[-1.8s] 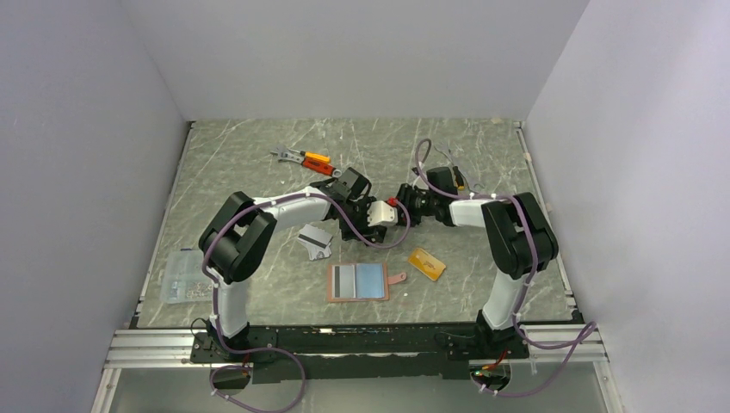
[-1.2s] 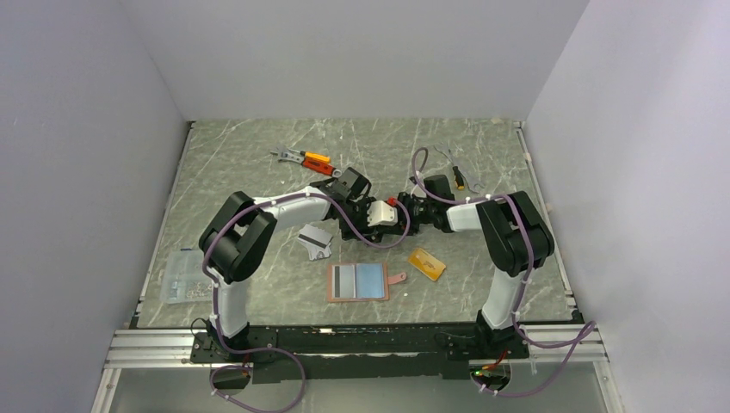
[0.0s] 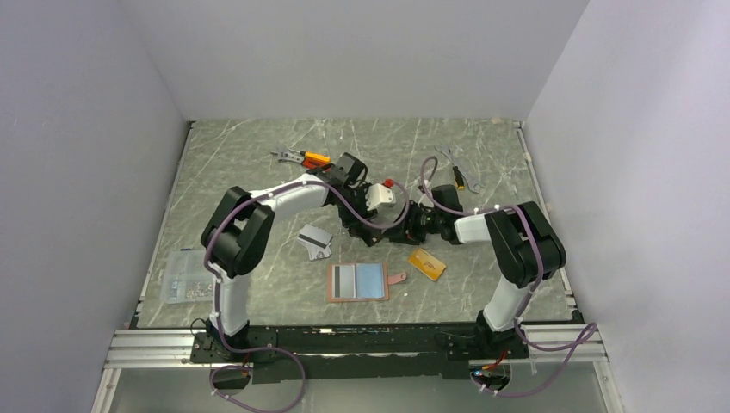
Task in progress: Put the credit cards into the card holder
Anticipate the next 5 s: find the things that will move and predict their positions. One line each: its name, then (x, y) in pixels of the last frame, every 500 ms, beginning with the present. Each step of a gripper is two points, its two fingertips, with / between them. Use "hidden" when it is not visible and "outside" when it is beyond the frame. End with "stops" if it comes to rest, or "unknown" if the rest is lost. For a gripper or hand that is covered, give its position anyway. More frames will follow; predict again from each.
black credit card: (366, 232) (366, 232) (367, 232) (368, 232) (369, 233) (372, 233) (365, 223) (345, 233) (343, 238) (348, 234) (353, 230)
robot's left gripper: (359, 212)/(361, 226) (362, 216)/(363, 230) (367, 224)/(368, 237) (368, 226)/(370, 238) (373, 230)/(374, 243) (372, 227)/(374, 251) (343, 179)/(346, 205) (328, 190)/(325, 218) (340, 225)/(332, 254) (344, 234)/(343, 237) (347, 237)/(347, 237)
robot's right gripper: (384, 235)/(390, 239) (374, 241)/(379, 246) (377, 238)/(383, 244) (380, 240)/(383, 244) (381, 240)/(381, 241) (385, 236)/(385, 236) (379, 218)/(379, 218) (355, 239)/(355, 238) (354, 237)/(354, 237) (357, 235)/(357, 235) (367, 224)/(376, 214)

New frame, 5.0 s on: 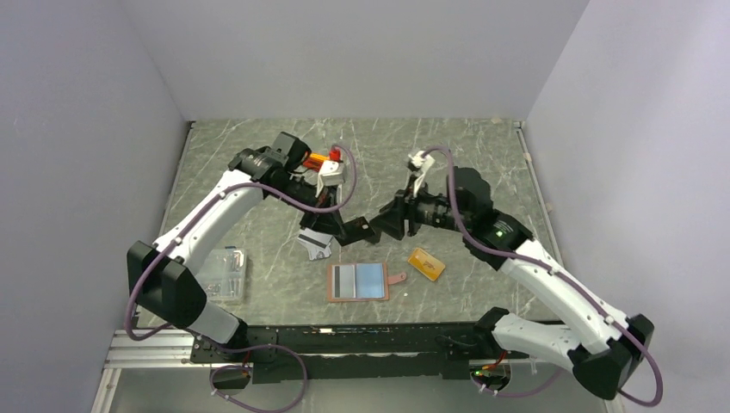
black credit card: (354, 229) (358, 200) (357, 196) (357, 194) (372, 219) (387, 245) (389, 273) (390, 275) (389, 277) (383, 278) (381, 280)
robot's left gripper: (347, 235)/(347, 235) (351, 209)/(351, 209) (353, 206)/(353, 206) (353, 200)/(352, 208) (323, 184)/(332, 210) (294, 209)/(312, 230) (314, 242)/(324, 266) (319, 245)/(325, 272) (320, 249)/(324, 275) (321, 253)/(324, 278) (343, 235)/(345, 261)
robot's right gripper: (370, 221)/(379, 211) (371, 218)/(382, 202) (360, 198)/(365, 191) (358, 192)/(358, 192) (381, 209)/(381, 208) (390, 239)/(390, 239) (390, 271)/(390, 271) (391, 271)/(391, 271) (389, 274)/(389, 274) (385, 275)/(385, 275) (383, 276)/(383, 276)

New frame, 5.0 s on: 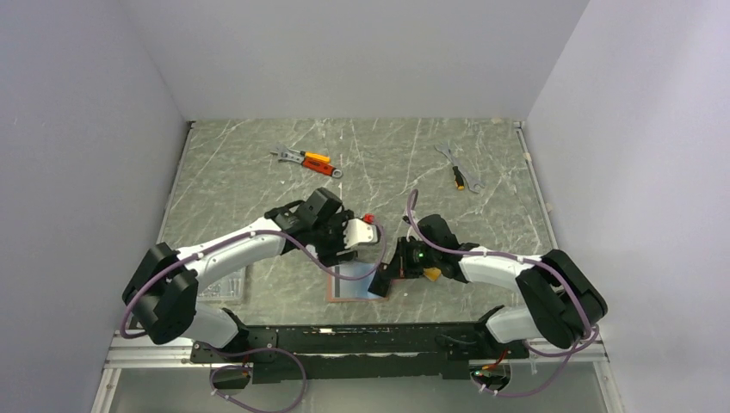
black credit card: (381, 280) (375, 282) (372, 284) (372, 283) (376, 281) (371, 280) (358, 272) (359, 278) (363, 286) hidden hidden
robot's left gripper: (341, 237)/(343, 262) (351, 245)/(352, 269) (358, 250)/(357, 274) (356, 262)/(354, 287) (350, 260)/(350, 280) (346, 250)/(347, 276) (325, 233)/(328, 258) (327, 258)/(325, 282) (332, 262)/(328, 283) (334, 266)/(331, 283) (334, 273)/(331, 284)
robot's right gripper: (383, 276)/(383, 276) (376, 278)/(376, 278) (371, 281)/(371, 281) (371, 278)/(371, 278) (378, 277)/(378, 277) (371, 273)/(371, 273) (355, 266)/(355, 266) (362, 280)/(362, 280) (364, 280)/(364, 280) (364, 272)/(364, 272) (366, 272)/(366, 273)

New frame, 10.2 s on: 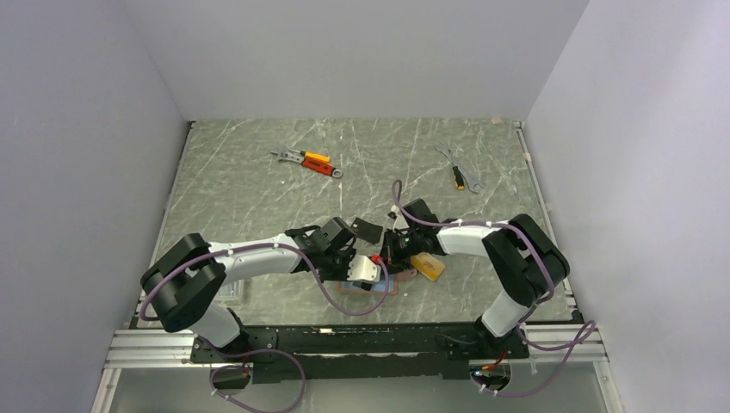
robot's left gripper: (343, 274)/(342, 277) (342, 274)/(342, 277) (342, 274)/(342, 277) (341, 273)/(341, 276) (353, 271)/(352, 273) (351, 274)/(351, 276) (347, 263)/(345, 276) (339, 264)/(338, 274) (338, 266)/(337, 275) (346, 242)/(344, 262) (382, 238)/(380, 253)
robot's right gripper: (372, 275)/(372, 275) (370, 275)/(370, 275) (364, 274)/(364, 274) (356, 272)/(365, 275) (356, 272)/(365, 275) (365, 268)/(367, 269) (370, 273)/(370, 273) (367, 274)/(367, 274) (362, 273)/(362, 273) (395, 229)/(406, 234) (422, 251)/(439, 261)

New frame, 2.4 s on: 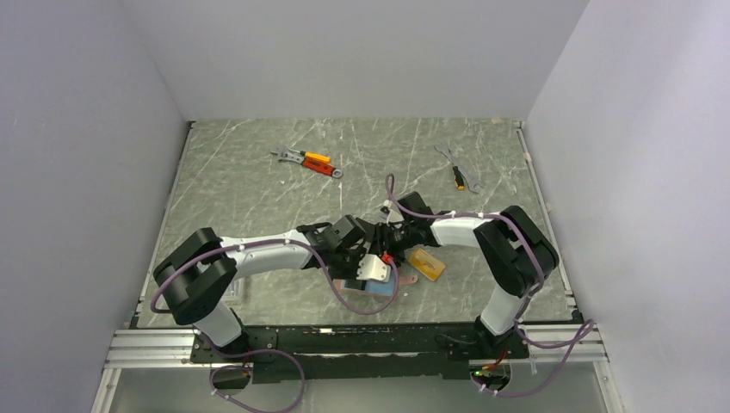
robot's left gripper: (351, 274)/(351, 276) (347, 266)/(345, 278) (339, 264)/(338, 274) (339, 266)/(338, 274) (339, 251)/(336, 269) (379, 238)/(377, 254) (391, 236)/(389, 249) (382, 247)/(379, 259) (372, 256)/(369, 268) (399, 228)/(398, 243) (402, 231)/(400, 246)
robot's right gripper: (362, 268)/(369, 271) (370, 273)/(370, 273) (367, 273)/(367, 273) (362, 274)/(362, 274) (385, 235)/(396, 239) (420, 246)/(436, 255) (426, 272)/(445, 285) (419, 261)/(435, 276) (414, 246)/(428, 261) (426, 244)/(439, 256) (424, 243)/(434, 254)

